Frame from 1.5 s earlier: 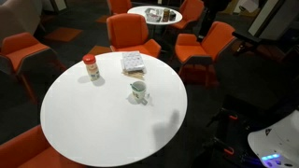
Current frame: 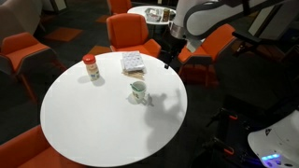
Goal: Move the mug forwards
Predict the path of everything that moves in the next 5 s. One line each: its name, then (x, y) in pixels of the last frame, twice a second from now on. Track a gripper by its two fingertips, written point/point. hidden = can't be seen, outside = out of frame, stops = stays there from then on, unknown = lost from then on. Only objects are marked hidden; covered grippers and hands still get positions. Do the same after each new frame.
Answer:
gripper: (174, 60)/(167, 68) (164, 69)/(157, 76) (155, 75)/(149, 82) (151, 80)/(146, 87) (148, 84)/(147, 85) (146, 84)/(146, 84) (146, 83)/(146, 83) (149, 81)/(145, 87) (149, 84)/(145, 89) (147, 86)/(146, 86) (144, 86)/(144, 86)

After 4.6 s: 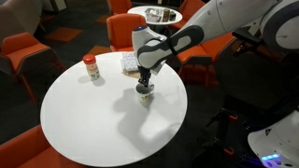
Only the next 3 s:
white patterned mug with a green pen: (144, 93) (143, 94) (147, 101) (158, 107) (164, 109) stops
gripper: (147, 86)/(146, 86) (144, 87)/(144, 87) (147, 93)/(147, 93) (158, 101)/(158, 101) (162, 102)/(162, 102) (163, 100)/(164, 102) (160, 87)/(163, 97)

